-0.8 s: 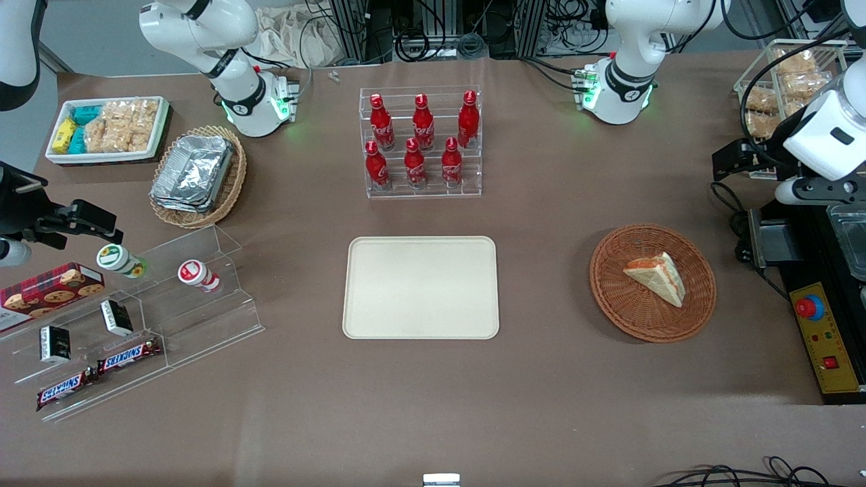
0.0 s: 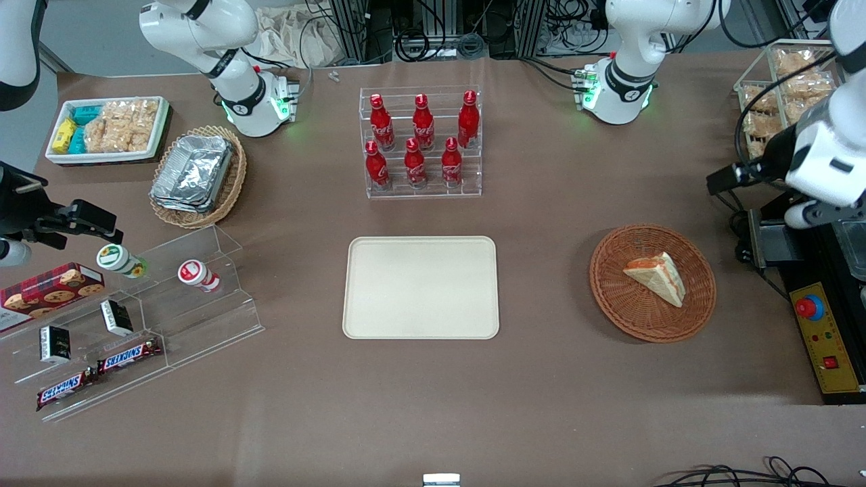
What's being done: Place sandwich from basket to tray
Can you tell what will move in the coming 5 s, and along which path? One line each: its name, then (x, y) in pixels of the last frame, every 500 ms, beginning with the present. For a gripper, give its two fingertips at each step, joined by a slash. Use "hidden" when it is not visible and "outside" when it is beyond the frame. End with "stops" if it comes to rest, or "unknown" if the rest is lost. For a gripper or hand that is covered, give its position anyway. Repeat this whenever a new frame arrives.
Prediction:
triangular sandwich: (658, 277) (658, 277) (658, 277) (658, 277) (658, 277) (658, 277) (658, 277) (660, 275) (661, 262) (644, 241) (534, 247)
gripper: (713, 198)/(765, 184) (688, 258)/(724, 232) (668, 289)/(689, 258) (651, 296)/(669, 266) (653, 297)/(670, 266) (664, 283)/(682, 250) (653, 293)/(669, 262) (660, 291)/(667, 277) (674, 263)/(679, 256) (639, 237)/(648, 235) (533, 237)/(542, 236)

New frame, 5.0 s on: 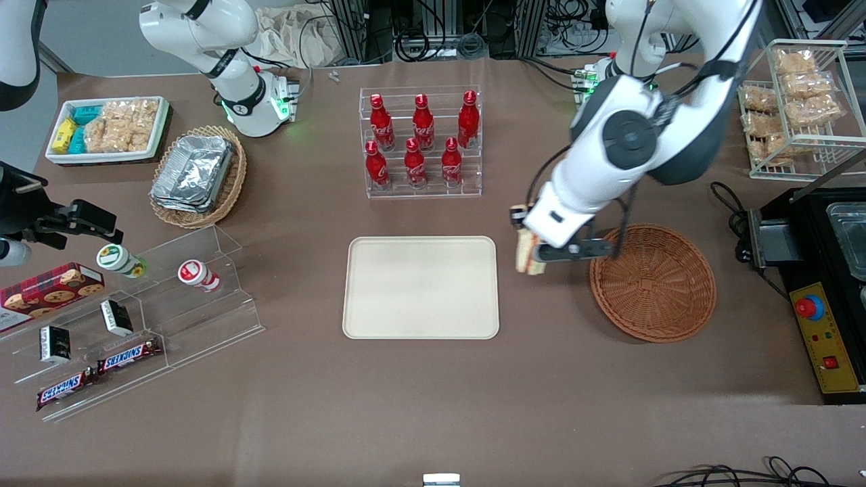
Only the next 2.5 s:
triangular sandwich: (530, 248) (486, 265) (479, 273) stops
gripper: (529, 236)/(538, 236) (478, 256)/(486, 256) (475, 273)/(482, 273) (461, 275)/(488, 273) (474, 278)/(514, 267) (548, 262)/(596, 255)

